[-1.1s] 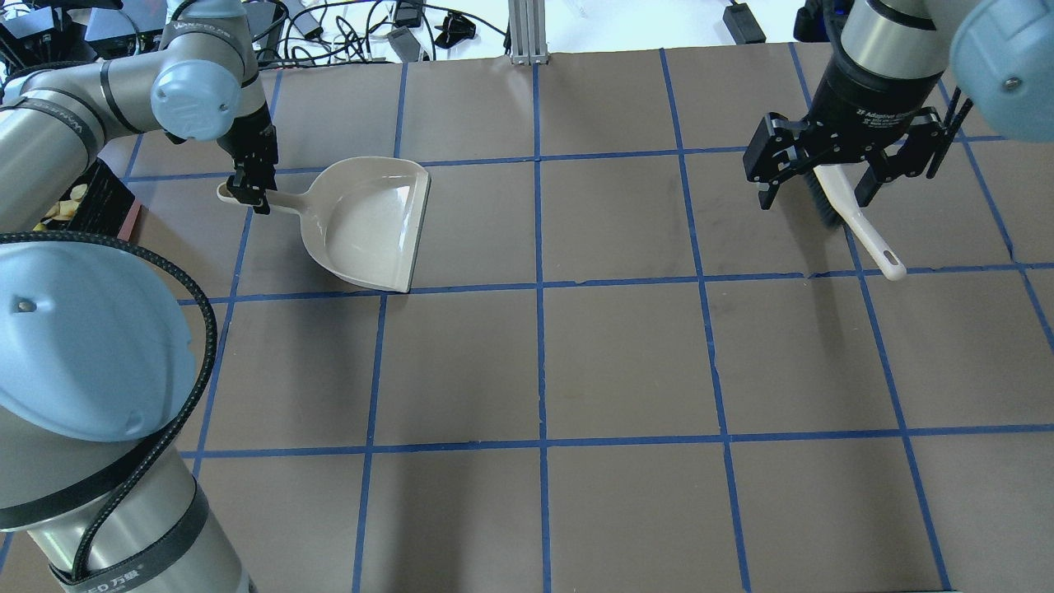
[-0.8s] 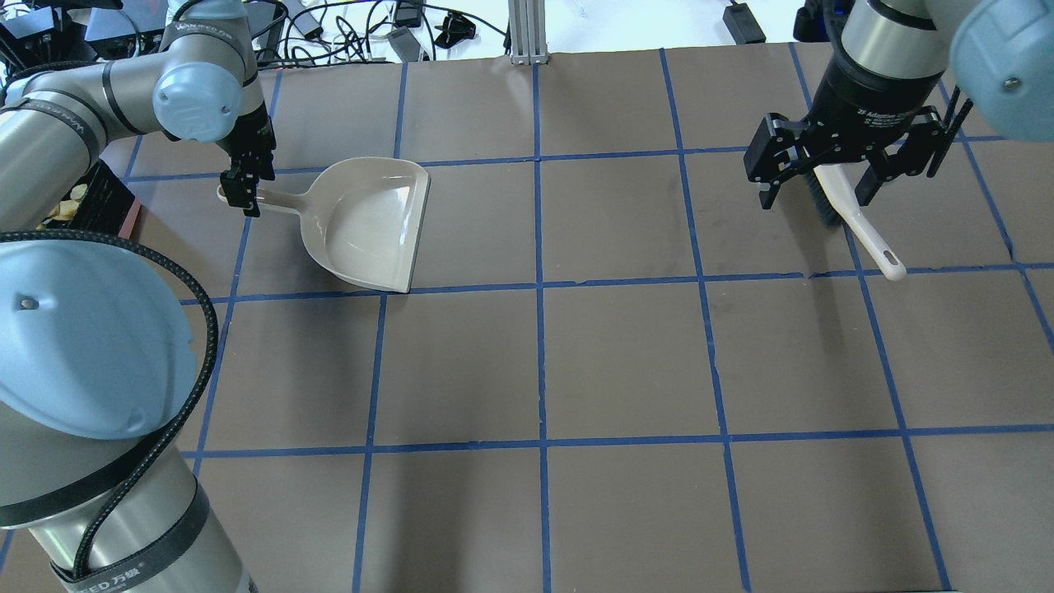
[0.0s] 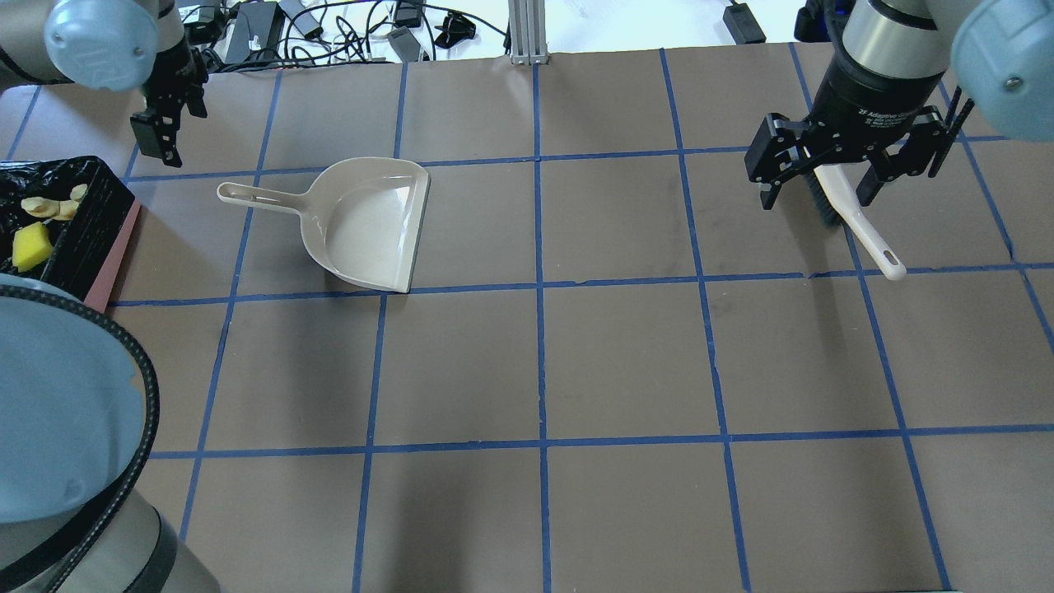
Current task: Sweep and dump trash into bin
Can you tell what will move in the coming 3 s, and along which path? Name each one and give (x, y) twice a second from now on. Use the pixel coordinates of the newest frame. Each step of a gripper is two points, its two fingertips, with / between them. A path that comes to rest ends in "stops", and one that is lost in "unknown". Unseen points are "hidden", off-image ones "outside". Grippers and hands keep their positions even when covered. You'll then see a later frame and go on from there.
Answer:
robot's left gripper: (175, 166)/(198, 120) (137, 152)/(184, 107) (172, 154)/(238, 112) (215, 158)/(294, 132) (323, 141)/(402, 134) (317, 168)/(397, 171) (271, 193)/(357, 197)
robot's right gripper: (767, 203)/(856, 200) (762, 198)/(850, 196) (750, 200)/(838, 197) (729, 198)/(816, 199) (736, 199)/(823, 198) stops

